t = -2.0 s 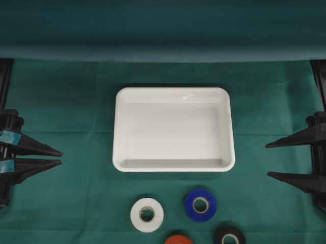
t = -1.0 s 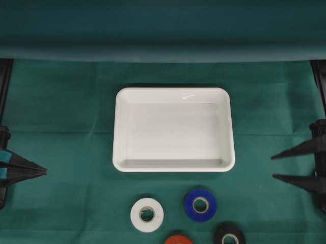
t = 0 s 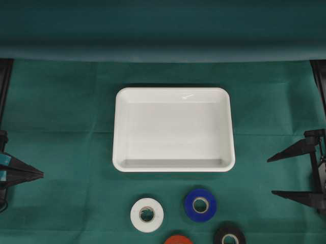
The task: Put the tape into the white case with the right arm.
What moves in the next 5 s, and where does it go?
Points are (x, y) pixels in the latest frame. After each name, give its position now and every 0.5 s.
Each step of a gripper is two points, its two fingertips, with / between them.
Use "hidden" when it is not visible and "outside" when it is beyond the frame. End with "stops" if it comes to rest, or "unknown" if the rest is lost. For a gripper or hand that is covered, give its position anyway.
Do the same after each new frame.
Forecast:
right gripper: (267, 161)/(271, 192) (264, 171)/(270, 202) (256, 182)/(264, 213) (228, 188)/(237, 219) (182, 200)/(190, 231) (159, 206)/(168, 237) (153, 209)/(162, 239) (146, 212)/(155, 241) (143, 215)/(153, 241) (144, 220)/(149, 234) (145, 221)/(148, 232)

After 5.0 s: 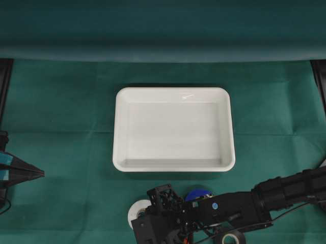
white tape roll: (144, 216) (141, 214) (140, 211) (140, 158) (141, 117) (142, 111) (142, 118) stops
right gripper: (145, 221)/(148, 232) (141, 218)/(145, 231) (140, 215)/(144, 229) (140, 162)/(142, 174) (141, 121)/(141, 133) (142, 115)/(142, 126) (142, 117)/(142, 135) (174, 119)/(173, 143) (214, 124)/(212, 149) (254, 129)/(251, 155) (258, 140)/(257, 168)

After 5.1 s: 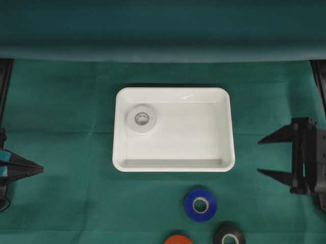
right gripper: (258, 142)/(257, 170) (258, 175)/(265, 203) (261, 182)/(269, 209) (259, 184)/(267, 211) (234, 191)/(242, 218) (195, 207)/(204, 234) (171, 222)/(181, 243) (165, 226)/(176, 243) (164, 227)/(175, 243) (167, 230)/(174, 243) (171, 229)/(176, 240)

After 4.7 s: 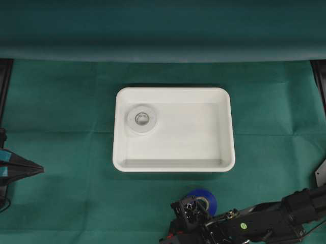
red tape roll: (178, 243) (181, 241) (183, 239) (181, 224) (178, 192) (175, 154) (173, 117) (174, 119) stops
right gripper: (170, 233)/(175, 243) (171, 226)/(177, 238) (173, 222)/(178, 235) (173, 207)/(177, 220) (172, 176)/(174, 188) (172, 139)/(172, 151) (172, 103)/(170, 114) (172, 104)/(170, 118) (172, 104)/(170, 123) (204, 104)/(201, 130) (241, 114)/(236, 140)

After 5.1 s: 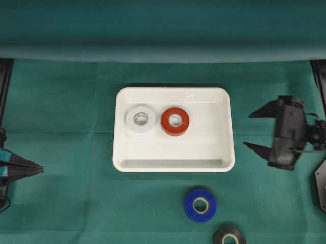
right gripper: (248, 116)/(243, 143) (253, 135)/(252, 163) (259, 151)/(261, 179) (261, 162)/(265, 191) (247, 172)/(253, 200) (226, 185)/(234, 213) (203, 200)/(213, 228) (200, 202)/(210, 228) (199, 204)/(208, 227) (199, 207)/(207, 226) (200, 208)/(204, 219)

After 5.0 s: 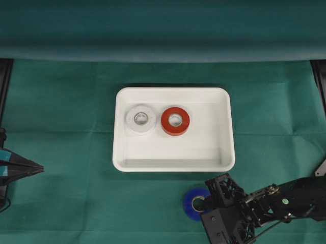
blue tape roll: (199, 204) (196, 197) (179, 204) (146, 209) (146, 173) (148, 136) (147, 143) (146, 148) stops
right gripper: (200, 208)/(204, 219) (195, 203)/(200, 214) (179, 209)/(184, 221) (145, 215)/(149, 227) (146, 178)/(148, 190) (148, 141)/(149, 153) (147, 148)/(148, 159) (151, 149)/(153, 165) (178, 142)/(181, 168) (214, 145)/(217, 173) (246, 148)/(248, 176)

